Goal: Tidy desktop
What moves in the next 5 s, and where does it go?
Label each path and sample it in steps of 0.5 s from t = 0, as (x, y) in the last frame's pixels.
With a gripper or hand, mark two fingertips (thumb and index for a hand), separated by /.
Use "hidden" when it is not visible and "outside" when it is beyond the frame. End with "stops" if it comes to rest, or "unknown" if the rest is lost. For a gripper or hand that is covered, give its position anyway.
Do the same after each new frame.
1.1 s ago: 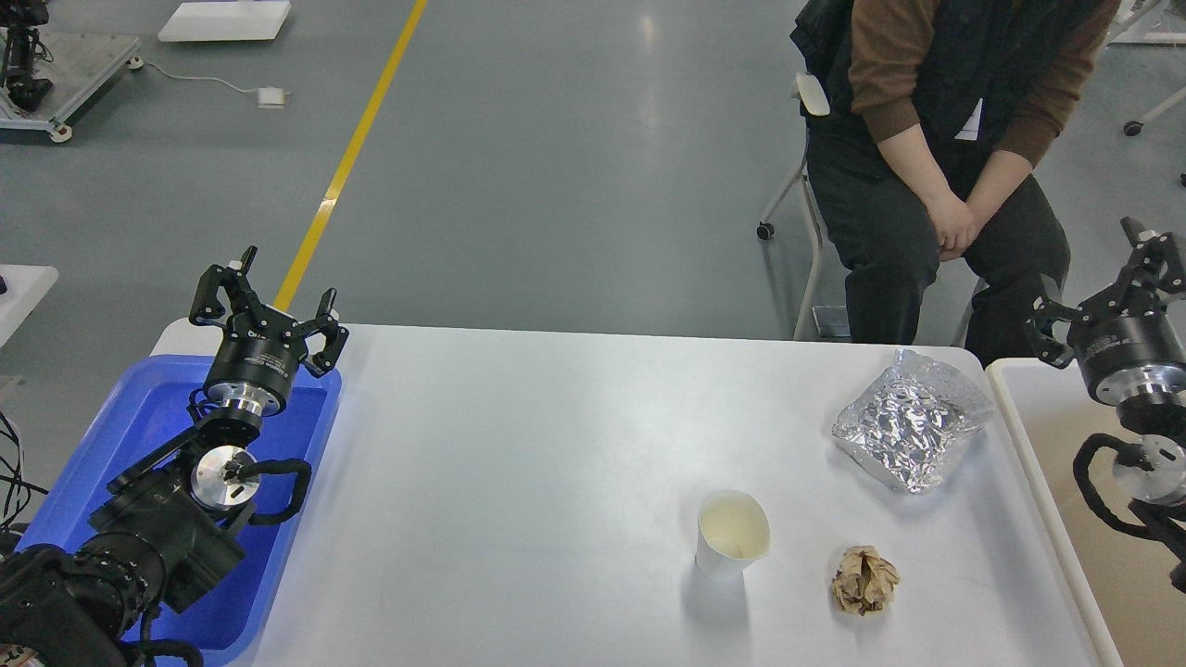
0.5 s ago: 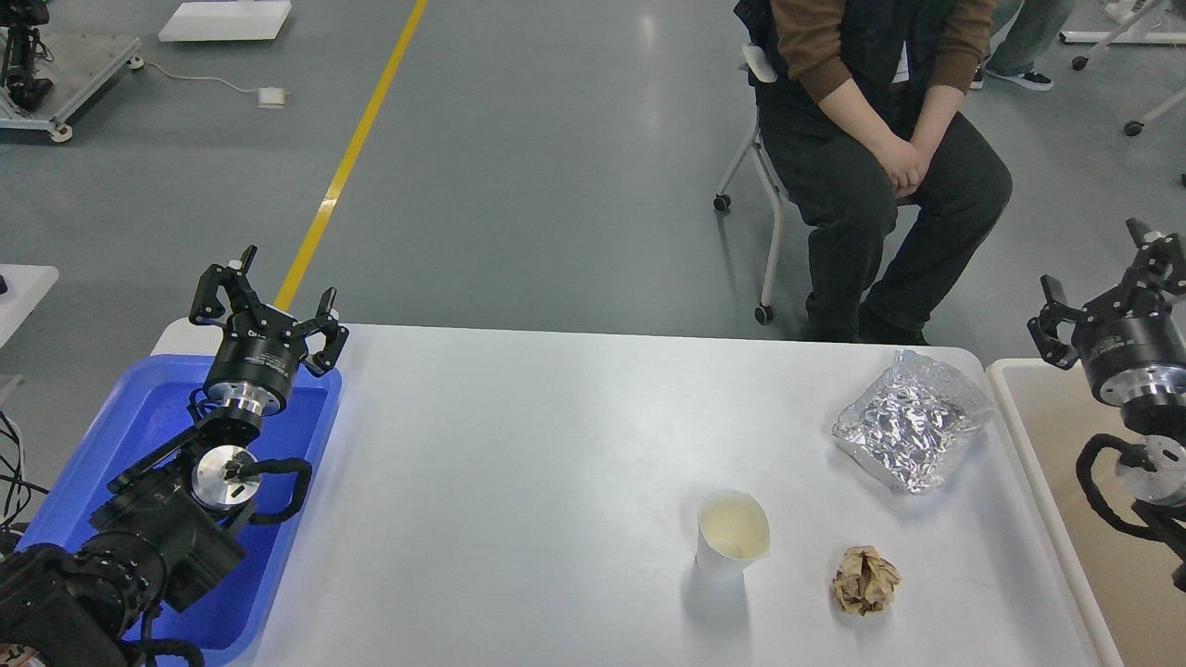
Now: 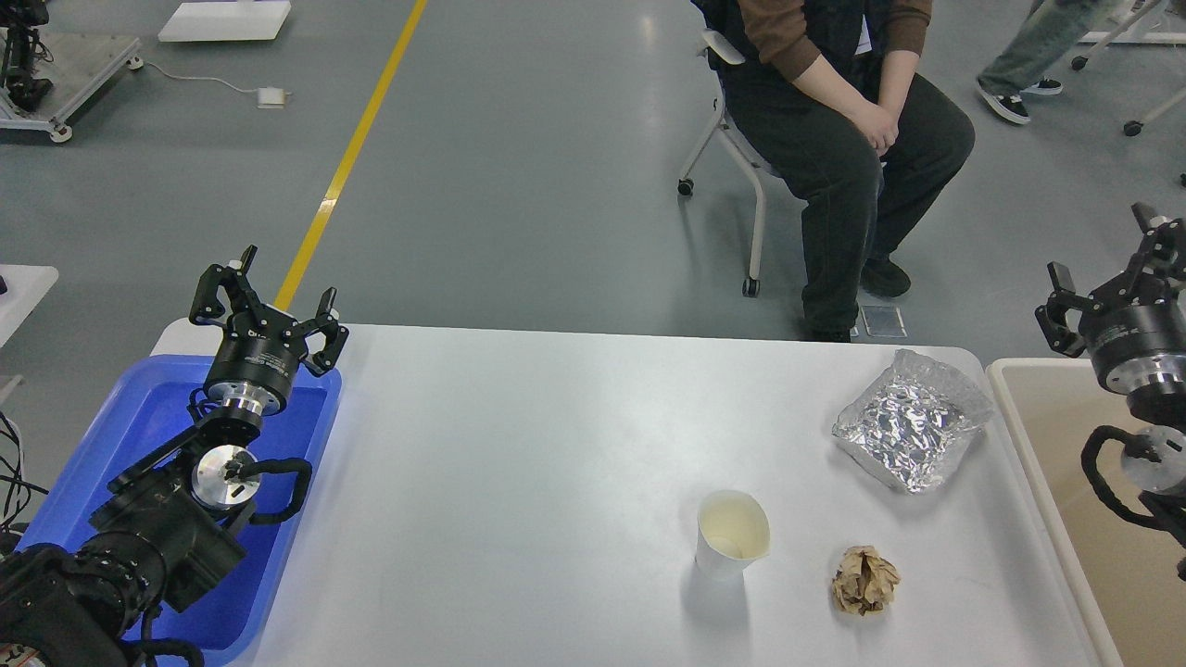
white paper cup: (732, 535) (732, 535) (732, 535) (732, 535) (732, 535) (732, 535) (732, 535) (734, 533) (739, 527) (744, 520) (726, 476)
human hand on the left: (893, 130)/(884, 152) (869, 89)/(862, 110) (827, 64)/(822, 85) (781, 39)/(781, 60) (736, 18)/(738, 36) (703, 10)/(708, 26) (677, 4)/(684, 18) (634, 11)/(641, 25) (577, 32)/(582, 49) (520, 53)/(523, 74) (469, 65)/(471, 88)
human hand on the right: (880, 126)/(875, 150) (856, 86)/(853, 108) (814, 59)/(816, 80) (769, 32)/(775, 53) (725, 10)/(733, 30) (700, 7)/(710, 24) outside outside outside (498, 52)/(512, 76) (462, 60)/(473, 86)
robot's right gripper: (1163, 204)/(1080, 257) (1164, 189)/(1083, 245) (1067, 151)/(1017, 218) (919, 240)/(954, 272) (862, 349)/(915, 355) (762, 424)/(818, 413) (709, 479)/(762, 457) (715, 492)/(761, 472) (726, 495)/(755, 482) (746, 499)/(746, 499) (727, 473)/(727, 473)

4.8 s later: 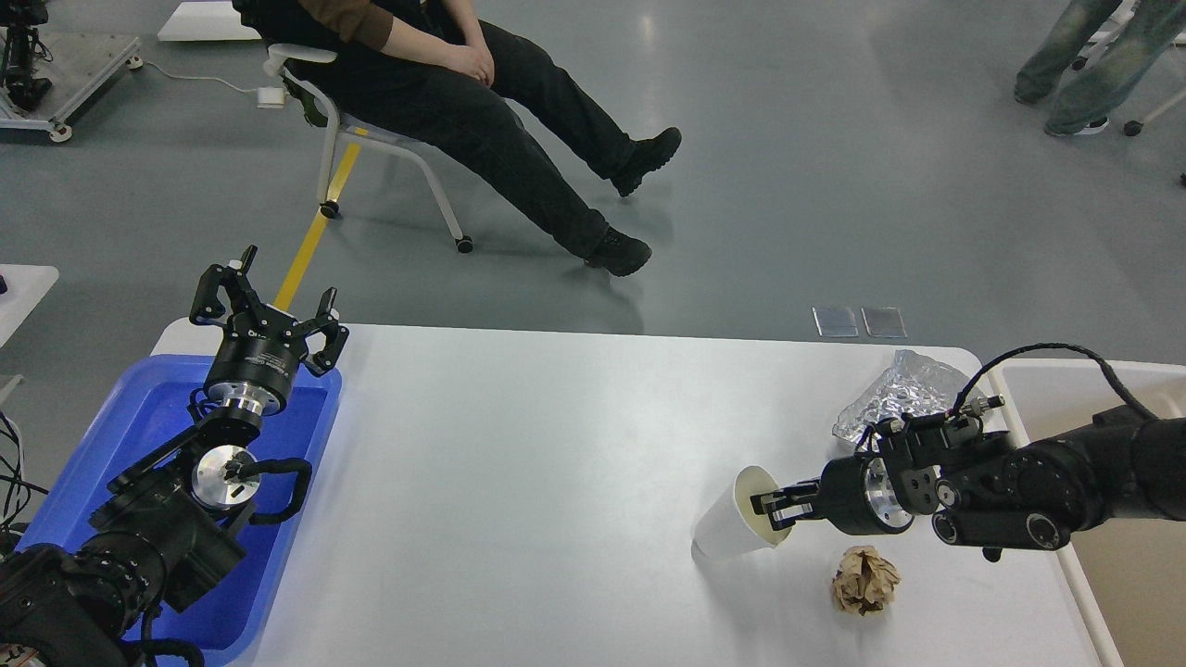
white paper cup: (741, 515) (697, 401) (720, 237) (974, 160) (1173, 261) hidden (1171, 521) (1166, 526) hidden hidden hidden
human hand on the left: (484, 61)/(486, 85) (442, 72)/(442, 94) (414, 67)/(414, 89) (395, 72)/(397, 96) (320, 78)/(320, 102) (278, 85)/(281, 107) (249, 81)/(256, 99) (265, 104)/(266, 126) (268, 116)/(269, 140) stops
human hand on the right: (476, 56)/(487, 82) (434, 68)/(445, 94) (412, 67)/(421, 93) (390, 72)/(399, 98) (320, 81)/(324, 107) (289, 86)/(294, 110) (266, 89)/(272, 110) (273, 107)/(279, 129) (275, 117)/(279, 139) stops
robot's right gripper: (741, 492)/(741, 492) (700, 372)/(700, 372) (742, 209)/(742, 209) (1030, 147)/(1030, 147) outside outside outside outside outside (1157, 372)/(1156, 443) (1157, 167)/(1119, 244)

